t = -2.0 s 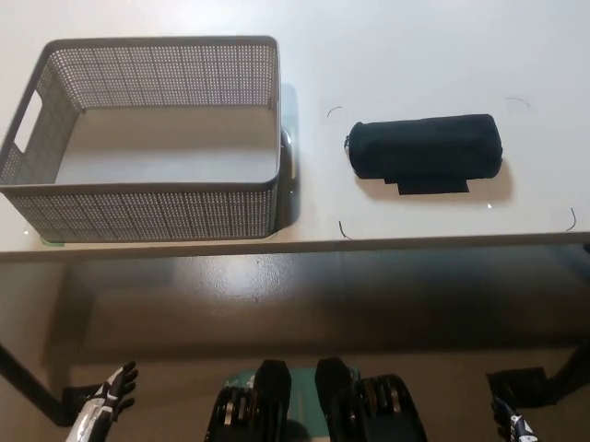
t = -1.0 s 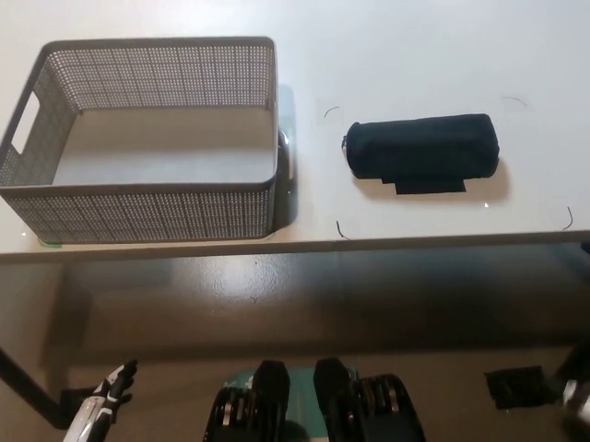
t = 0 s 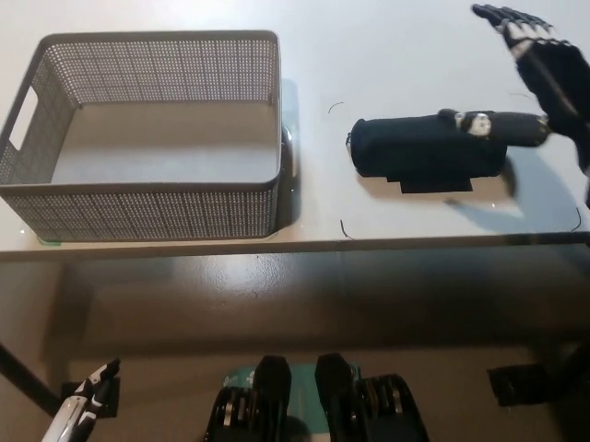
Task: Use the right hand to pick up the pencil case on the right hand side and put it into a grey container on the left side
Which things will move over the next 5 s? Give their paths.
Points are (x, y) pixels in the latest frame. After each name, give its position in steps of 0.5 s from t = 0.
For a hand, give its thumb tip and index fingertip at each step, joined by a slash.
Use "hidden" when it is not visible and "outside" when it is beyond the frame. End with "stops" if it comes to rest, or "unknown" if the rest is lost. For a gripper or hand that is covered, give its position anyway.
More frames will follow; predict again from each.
black pencil case: (426, 146) (426, 146) (426, 146) (426, 146) (426, 146) (420, 149) (423, 149) (433, 147) (436, 106) (376, 7) hidden
left robot hand: (110, 381)/(118, 360) (112, 383)/(119, 361) (118, 382)/(124, 358) (125, 380)/(129, 354) (125, 383)/(130, 355) (122, 396)/(126, 366) (122, 383)/(128, 352) (124, 367)/(129, 336) (125, 369)/(129, 339) (127, 377)/(132, 345) (153, 390)/(157, 361)
right robot hand: (440, 113)/(473, 7) (431, 123)/(441, 39) (417, 115)/(429, 40) (398, 131)/(411, 62) (387, 169)/(401, 107) (379, 179)/(390, 123) (384, 173)/(389, 125) (395, 162)/(408, 118) (402, 115)/(418, 76) (343, 18)/(361, 0) (178, 0)/(207, 0)

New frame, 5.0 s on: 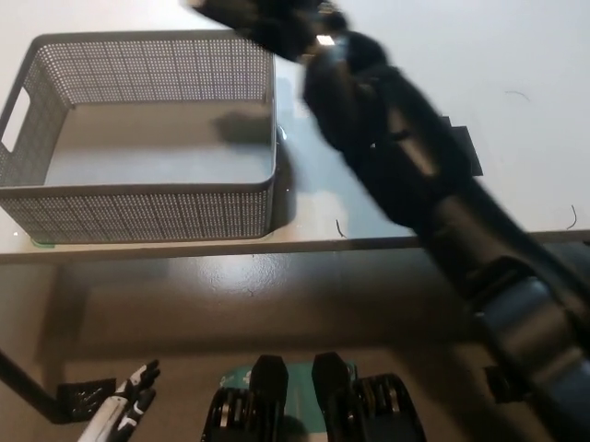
black pencil case: hidden (81, 6) (145, 27) (180, 80) (200, 125) stops
left robot hand: (153, 390)/(157, 361) (184, 400)/(195, 378) (202, 392)/(218, 378) (210, 379)/(227, 367) (220, 370)/(237, 357) (221, 375)/(236, 363) (216, 384)/(232, 375) (212, 392)/(228, 383) (200, 389)/(214, 373) (178, 381)/(188, 363) (142, 373)/(153, 357)
right robot hand: (178, 0)/(207, 0) (28, 6)/(65, 0) (112, 33)/(134, 0) (144, 77)/(152, 3) (175, 95)/(186, 11) (244, 67)/(264, 3) (332, 88)/(356, 14) (382, 169)/(416, 85) (401, 309)/(436, 224) (427, 409)/(461, 331) (482, 405)/(516, 357)

